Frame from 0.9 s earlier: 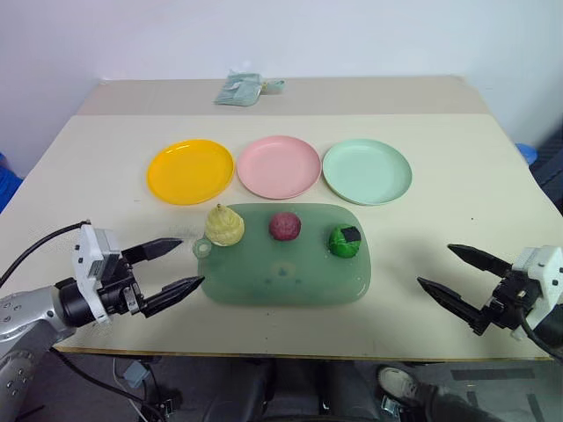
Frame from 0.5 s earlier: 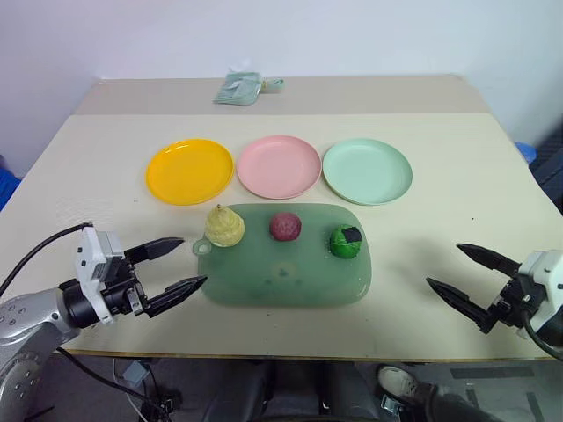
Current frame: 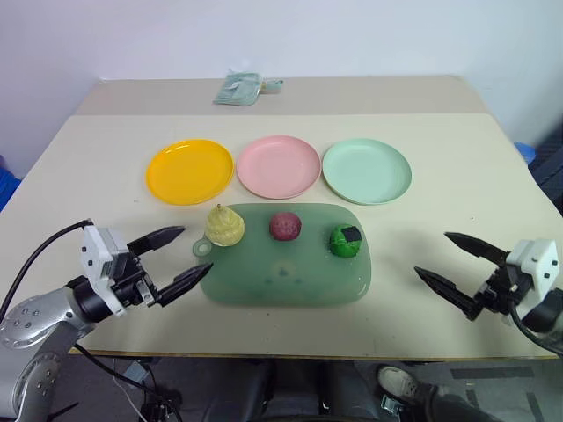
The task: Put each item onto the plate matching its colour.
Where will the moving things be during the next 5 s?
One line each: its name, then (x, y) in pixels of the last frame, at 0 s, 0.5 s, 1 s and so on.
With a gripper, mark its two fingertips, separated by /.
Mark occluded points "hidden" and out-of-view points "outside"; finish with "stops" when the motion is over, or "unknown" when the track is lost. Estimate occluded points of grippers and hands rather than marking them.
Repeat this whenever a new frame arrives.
pale yellow pear: (224, 226) (224, 226) (222, 224) (194, 182) (185, 156) hidden hidden (201, 159) (201, 159) (201, 159) (182, 164)
dark red round fruit: (285, 226) (285, 226) (285, 226) (285, 226) (284, 224) (280, 222) (283, 222) (287, 221) (289, 137) (279, 159) (264, 169)
green toy cabbage with black patch: (345, 241) (345, 241) (345, 241) (345, 241) (344, 239) (340, 237) (342, 237) (346, 237) (346, 237) (346, 237) (332, 235)
left gripper: (186, 228)/(213, 263) (194, 194)/(230, 208) (201, 204)/(234, 213) (180, 164)/(206, 171) (173, 145)/(199, 148) (212, 145)/(244, 161) (249, 173)/(273, 198) (284, 206)/(296, 238) (276, 131)/(304, 142) (267, 149)/(290, 152) (254, 183)/(276, 208)
right gripper: (444, 233)/(414, 267) (359, 200)/(343, 244) (344, 192)/(332, 237) (338, 185)/(326, 230) (338, 180)/(323, 223) (338, 181)/(323, 222) (375, 201)/(352, 239) (416, 222)/(385, 258) (418, 209)/(384, 244) (402, 199)/(370, 231) (369, 202)/(338, 229)

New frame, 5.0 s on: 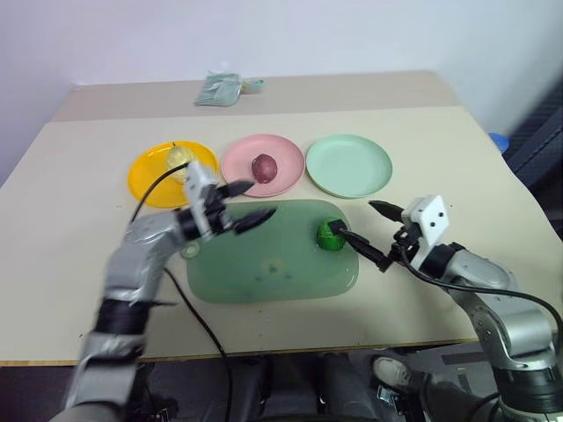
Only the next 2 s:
pale yellow pear: (182, 164) (194, 162) (192, 162) (187, 163) (192, 162)
green toy cabbage with black patch: (332, 235) (339, 236) (342, 193) (349, 169) (354, 167)
left gripper: (254, 183)/(276, 208) (228, 229)/(238, 273) (224, 210)/(246, 242) (223, 183)/(257, 207) (199, 206)/(233, 226)
right gripper: (369, 202)/(338, 229) (336, 225)/(321, 247) (341, 183)/(328, 201) (350, 161)/(333, 174) (362, 167)/(338, 190)

